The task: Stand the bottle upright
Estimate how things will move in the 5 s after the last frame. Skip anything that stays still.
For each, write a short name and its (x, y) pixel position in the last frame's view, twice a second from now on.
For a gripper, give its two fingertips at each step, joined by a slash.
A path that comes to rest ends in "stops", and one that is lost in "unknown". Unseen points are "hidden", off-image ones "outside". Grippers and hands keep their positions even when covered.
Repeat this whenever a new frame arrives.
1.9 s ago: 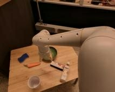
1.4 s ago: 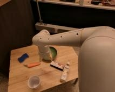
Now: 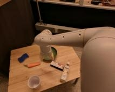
robot's right gripper: (41, 60)/(52, 59) (53, 53)/(63, 54) (63, 53)/(73, 55) (61, 56)/(70, 59) (61, 59)/(70, 62) (64, 60)/(73, 64) (63, 61)/(72, 63) (62, 62)/(71, 65) (62, 63)/(71, 65) (62, 63)/(71, 65) (64, 63)/(70, 65)

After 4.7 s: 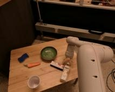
white labeled bottle: (65, 73) (66, 72) (66, 72) (64, 68) (63, 64) (63, 62) (65, 58) (65, 53) (65, 52) (64, 53) (64, 54)
robot's right gripper: (63, 63)/(71, 65) (64, 63)/(69, 64) (64, 63)/(69, 64) (62, 57)/(67, 58) (61, 53)/(66, 54) (62, 52)/(67, 53) (64, 48)/(69, 49) (64, 46)/(69, 47) (63, 46)/(68, 47) (62, 47)/(68, 48) (62, 48)/(68, 49)

